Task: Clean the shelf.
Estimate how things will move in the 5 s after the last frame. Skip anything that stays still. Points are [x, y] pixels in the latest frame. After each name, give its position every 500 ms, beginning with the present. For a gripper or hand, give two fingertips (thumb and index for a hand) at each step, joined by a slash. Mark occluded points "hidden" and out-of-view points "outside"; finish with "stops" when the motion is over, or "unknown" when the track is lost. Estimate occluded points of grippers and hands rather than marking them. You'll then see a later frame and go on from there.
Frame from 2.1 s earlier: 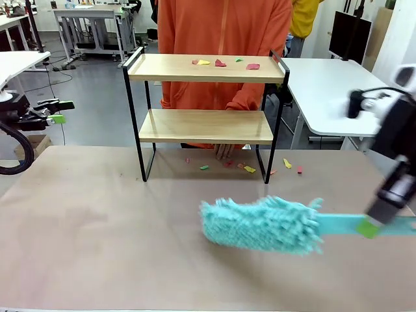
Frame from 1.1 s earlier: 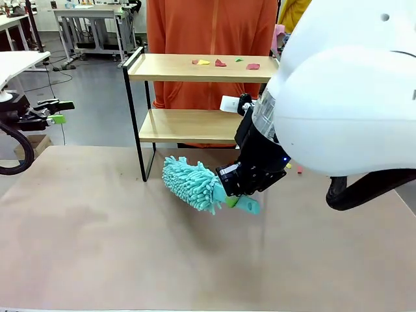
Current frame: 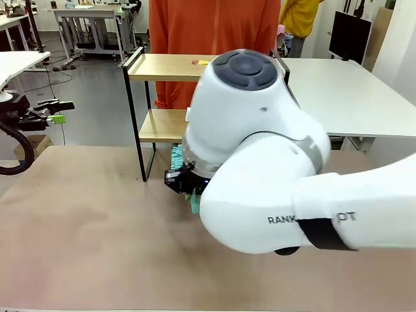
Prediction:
turquoise fluffy duster: [188, 172] [183, 166] [178, 162] [172, 163] [173, 164] [189, 165] [215, 167] [241, 168] [253, 167] [254, 165] [251, 164]
robot's right gripper: [194, 197]/[189, 196] [179, 185]/[174, 185] [172, 185]/[167, 184] [157, 189]/[153, 188] [160, 186]/[156, 185] [178, 189]/[174, 189] [210, 192]/[206, 191] [242, 195]/[238, 194] [270, 191]/[265, 190] [267, 191]/[262, 191] [259, 179]/[255, 179]

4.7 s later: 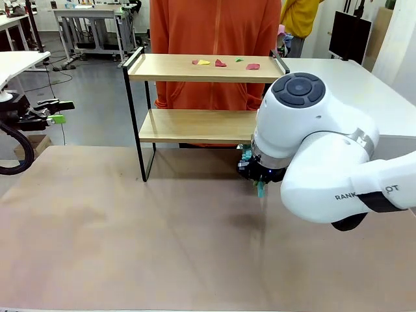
turquoise fluffy duster: [255, 164] [245, 166] [224, 174] [235, 186] [269, 194] [297, 205] [301, 219] stops
human hand on the left: outside outside outside outside outside outside outside outside [183, 99]/[177, 106] [196, 47]/[191, 56] [197, 47]/[192, 56]
robot's right gripper: [261, 185]/[257, 184] [256, 182]/[252, 182] [252, 188]/[247, 189] [277, 197]/[274, 198] [322, 200]/[319, 202] [362, 212]/[360, 214] [362, 221]/[360, 224] stops

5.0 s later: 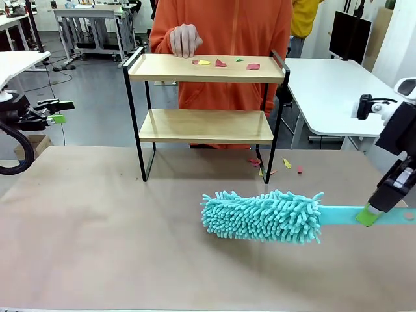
turquoise fluffy duster: [302, 216] [298, 213] [263, 162] [221, 99] [178, 37] [165, 35] [153, 33] [146, 39] [142, 50] [148, 56] [170, 55]
robot's right gripper: [364, 220]/[362, 222] [363, 219]/[361, 222] [331, 153]/[328, 153] [251, 73]/[245, 70] [199, 58]/[192, 54] [194, 58]/[187, 55] [171, 50]/[164, 48] [152, 52]/[145, 50] [143, 65]/[137, 63] [137, 69]/[131, 67] [140, 69]/[134, 68]

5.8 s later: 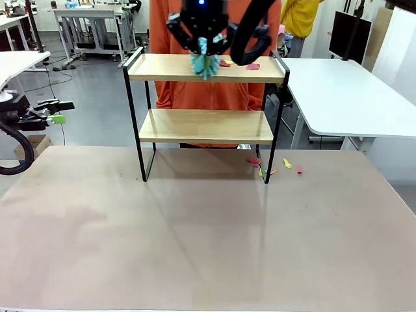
turquoise fluffy duster: [205, 55] [234, 54] [262, 53] [272, 53] [227, 42] [181, 50] [200, 117] [278, 183] [307, 196] [305, 196] [304, 194]
small red paper scrap: [222, 61] [237, 88] [253, 115] [259, 126] stops
yellow paper scrap: [229, 62] [250, 97] [271, 133] hidden hidden hidden hidden hidden hidden hidden hidden
red paper scrap: [224, 64] [239, 92] [253, 120] [256, 133] stops
pink paper scrap: [253, 66] [252, 109] [251, 152] [251, 170] [251, 170] [251, 170] [251, 170] hidden [251, 170] stops
robot's right gripper: [205, 66]/[199, 65] [248, 72]/[243, 71] [285, 65]/[279, 64] [281, 69]/[275, 69] [252, 49]/[247, 48] [221, 56]/[216, 55] [263, 123]/[261, 124] [337, 175]/[336, 178] [368, 189]/[367, 192] stops

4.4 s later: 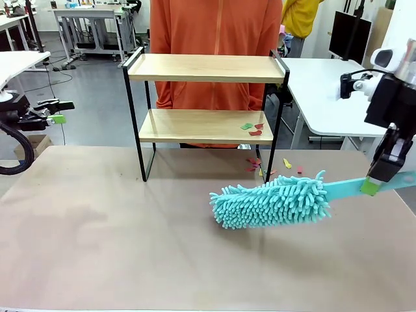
turquoise fluffy duster: [306, 197] [304, 195] [296, 179] [272, 153] [263, 138] [263, 143] [263, 149] [263, 154] stops
robot's left gripper: [65, 119]/[74, 106] [65, 119]/[74, 106] [57, 121]/[67, 107] [51, 135]/[62, 117] [65, 157]/[76, 138] [75, 154]/[87, 136] [75, 155]/[86, 137] [127, 161]/[135, 142] [170, 172]/[173, 151] [187, 179]/[189, 157] [205, 179]/[207, 156]
robot's right gripper: [367, 189]/[366, 192] [367, 189]/[366, 192] [354, 165]/[353, 167] [337, 151]/[338, 153] [333, 140]/[334, 143] [328, 149]/[330, 152] stops

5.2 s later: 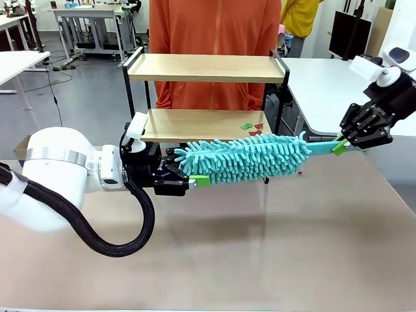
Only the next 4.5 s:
turquoise fluffy duster: [263, 157] [264, 159] [265, 161] [266, 163] [268, 165] [261, 153] [237, 117] [213, 82] [166, 53] [87, 34]
robot's left gripper: [213, 178]/[214, 160] [217, 171]/[217, 165] [217, 171]/[217, 167] [216, 170]/[216, 166] [216, 171]/[216, 167] [217, 172]/[217, 167] [217, 172]/[217, 168] [192, 121]/[192, 118] [131, 53]/[129, 51] [50, 28]/[45, 27]
robot's right gripper: [331, 150]/[333, 153] [331, 150]/[333, 153] [332, 151]/[334, 154] [331, 148]/[337, 157] [332, 131]/[343, 144] [382, 68]/[399, 77] [399, 63]/outside stops

